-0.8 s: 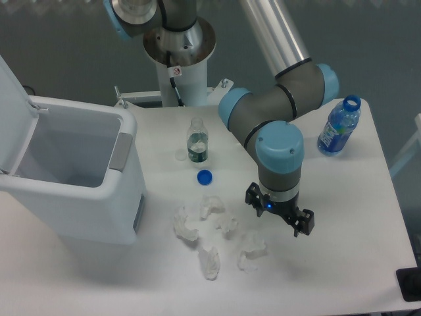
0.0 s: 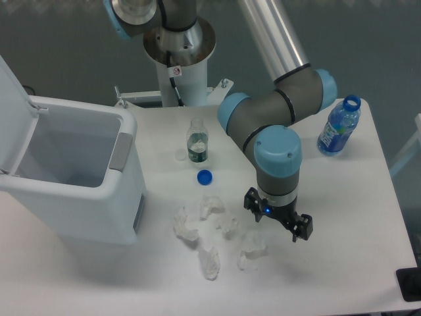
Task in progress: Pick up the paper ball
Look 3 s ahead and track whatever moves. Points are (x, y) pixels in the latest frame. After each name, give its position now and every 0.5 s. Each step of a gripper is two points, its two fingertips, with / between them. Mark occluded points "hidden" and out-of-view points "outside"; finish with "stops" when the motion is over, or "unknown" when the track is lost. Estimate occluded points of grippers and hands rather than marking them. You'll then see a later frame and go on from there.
crumpled white paper ball: (251, 253) (251, 253) (251, 253) (250, 254) (249, 255) (270, 254) (282, 253)
gripper: (294, 237)/(260, 219) (285, 254)/(252, 235) (276, 266)/(243, 248) (262, 261)/(231, 243) (247, 253)/(246, 252) (260, 251)/(260, 251) (285, 238)/(285, 238)

